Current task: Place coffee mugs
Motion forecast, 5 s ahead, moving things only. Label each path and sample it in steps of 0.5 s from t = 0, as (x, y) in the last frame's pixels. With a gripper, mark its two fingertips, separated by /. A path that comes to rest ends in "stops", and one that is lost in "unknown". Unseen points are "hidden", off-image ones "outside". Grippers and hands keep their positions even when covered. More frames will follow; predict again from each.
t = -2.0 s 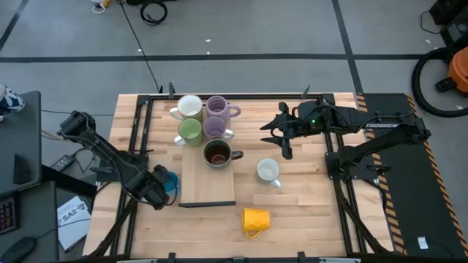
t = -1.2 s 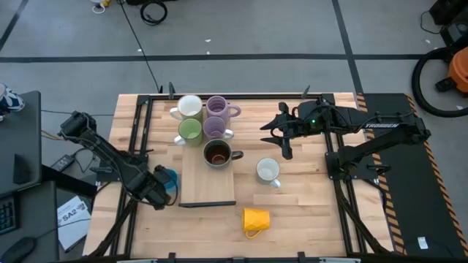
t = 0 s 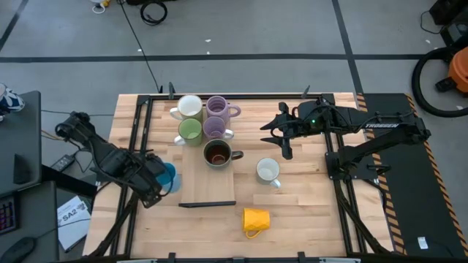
blue mug: (167, 178) (178, 163) (187, 157) stops
robot's left gripper: (151, 184)/(152, 187) (162, 170)/(163, 173) (172, 162)/(174, 165) (175, 162)/(177, 165) (178, 162)/(179, 166) (177, 160)/(181, 169) (175, 159)/(178, 168) (167, 169)/(172, 178) (180, 189)/(183, 199) (182, 192)/(185, 203) (183, 193)/(186, 204)
robot's right gripper: (260, 140)/(260, 130) (260, 140)/(260, 130) (260, 140)/(260, 130) (260, 140)/(260, 130) (260, 140)/(260, 130) (260, 140)/(260, 130) (260, 140)/(260, 130) (263, 150)/(261, 140) (268, 168)/(265, 159) (271, 201)/(264, 191) (271, 224)/(263, 216)

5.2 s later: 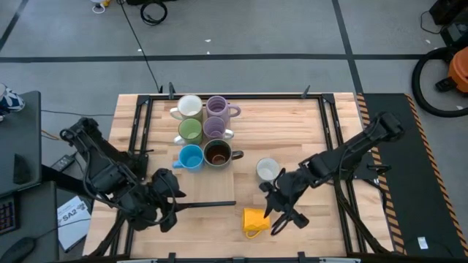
robot's left gripper: (185, 196)/(188, 206) (208, 224)/(210, 234) (219, 239)/(223, 248) (228, 234)/(233, 242) (239, 227)/(244, 235) (245, 218)/(251, 226) (247, 215)/(253, 223) (247, 217)/(253, 225) stops
robot's right gripper: (272, 227)/(265, 219) (276, 231)/(269, 222) (276, 232)/(269, 223) (272, 226)/(267, 217) (272, 224)/(267, 215) (272, 224)/(267, 215) (272, 224)/(267, 215) (271, 221)/(266, 212) (271, 221)/(266, 212) (267, 219)/(263, 210) (267, 219)/(262, 210)

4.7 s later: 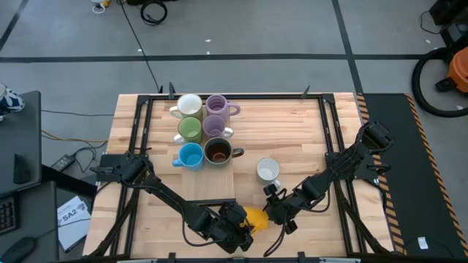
yellow mug: (254, 219) (253, 218) (251, 217) (250, 221) (240, 235) (204, 246) (189, 242) (180, 233) stops
robot's left gripper: (249, 218)/(255, 226) (251, 220)/(253, 224) (251, 223)/(252, 224) (249, 229)/(250, 230) (242, 243)/(243, 245) (202, 259)/(202, 261) (181, 243)/(182, 244) (181, 236)/(182, 238) (183, 236)/(184, 238) (186, 238)/(187, 240) (187, 241)/(188, 243)

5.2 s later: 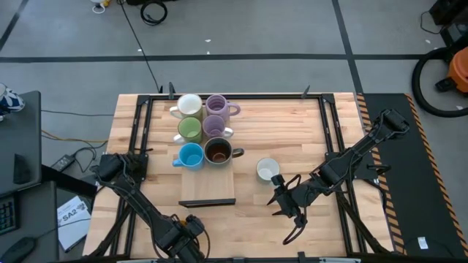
robot's left gripper: (186, 240)/(189, 245) (185, 238)/(190, 247) (183, 243)/(189, 253) (166, 254)/outside (155, 249)/(161, 258) (159, 240)/(165, 248) (165, 240)/(171, 249) (167, 240)/(173, 249) stops

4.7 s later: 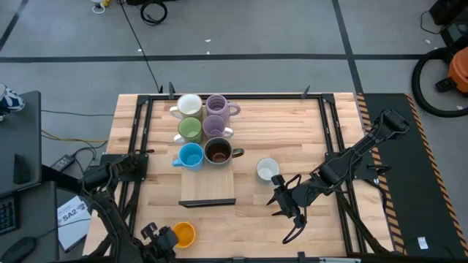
yellow mug: (181, 236) (181, 240) (192, 251) (200, 229) (207, 207) (200, 188) (191, 183) stops
robot's left gripper: (170, 243)/(172, 246) (170, 248)/(172, 251) (180, 258)/(181, 261) (188, 230)/(189, 234) (195, 212)/(196, 215) (191, 193)/(192, 197) (176, 188)/(178, 192) (177, 190)/(178, 194) (176, 189)/(179, 195) stops

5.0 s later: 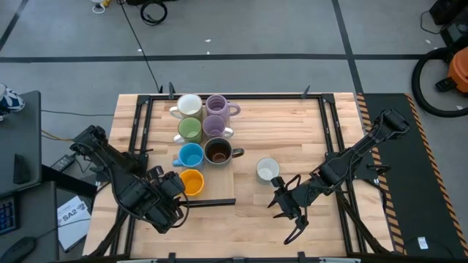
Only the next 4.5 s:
small white mug: (268, 172) (268, 172) (268, 172) (268, 172) (268, 172) (268, 172) (268, 172) (267, 174) (265, 179) (261, 183)
robot's right gripper: (273, 218)/(268, 208) (272, 218)/(267, 208) (279, 200)/(277, 190) (284, 190)/(287, 183) (280, 190)/(284, 183) (276, 188)/(280, 181) (274, 187)/(278, 181) (275, 185)/(277, 183) (276, 188)/(278, 185) (273, 192)/(274, 190)

